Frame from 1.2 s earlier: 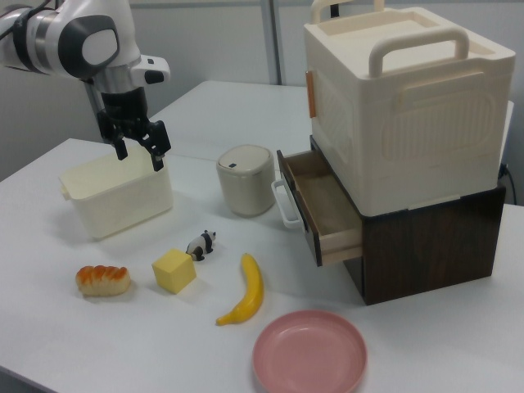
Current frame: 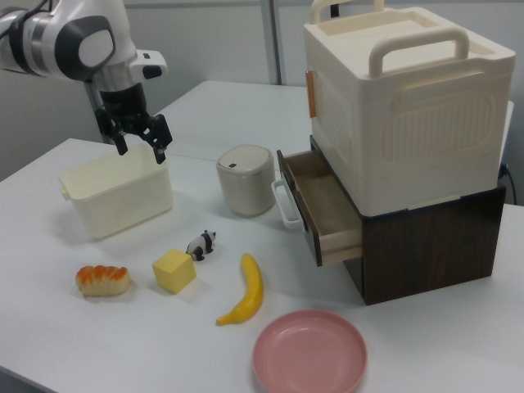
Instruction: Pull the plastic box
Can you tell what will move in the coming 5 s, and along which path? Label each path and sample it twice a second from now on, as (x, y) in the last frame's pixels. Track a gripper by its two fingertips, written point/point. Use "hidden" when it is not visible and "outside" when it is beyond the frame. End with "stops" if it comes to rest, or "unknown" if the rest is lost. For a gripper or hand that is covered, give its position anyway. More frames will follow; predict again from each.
white plastic box: (119, 192) (119, 192) (119, 192) (118, 192) (118, 193) (118, 194) (122, 201) (126, 208) stops
gripper: (161, 162)/(126, 154) (155, 156)/(116, 163) (134, 157)/(99, 170) (127, 167)/(95, 184) (128, 176)/(96, 193) (131, 185)/(100, 201) (136, 188)/(103, 204) (146, 194)/(111, 211) (148, 194)/(113, 211) (158, 175)/(116, 192) (153, 170)/(115, 174)

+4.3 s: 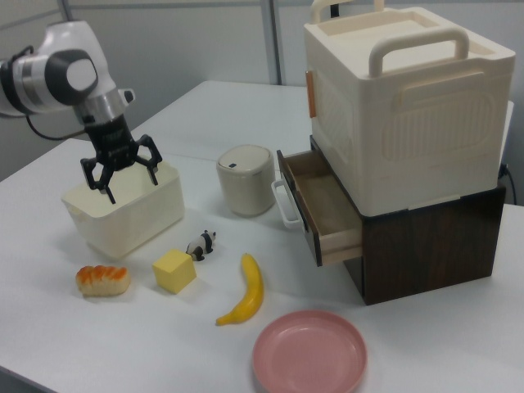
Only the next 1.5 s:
gripper: (154, 185)/(115, 202) (158, 166)/(116, 176) (145, 171)/(111, 167) (149, 174)/(117, 164)

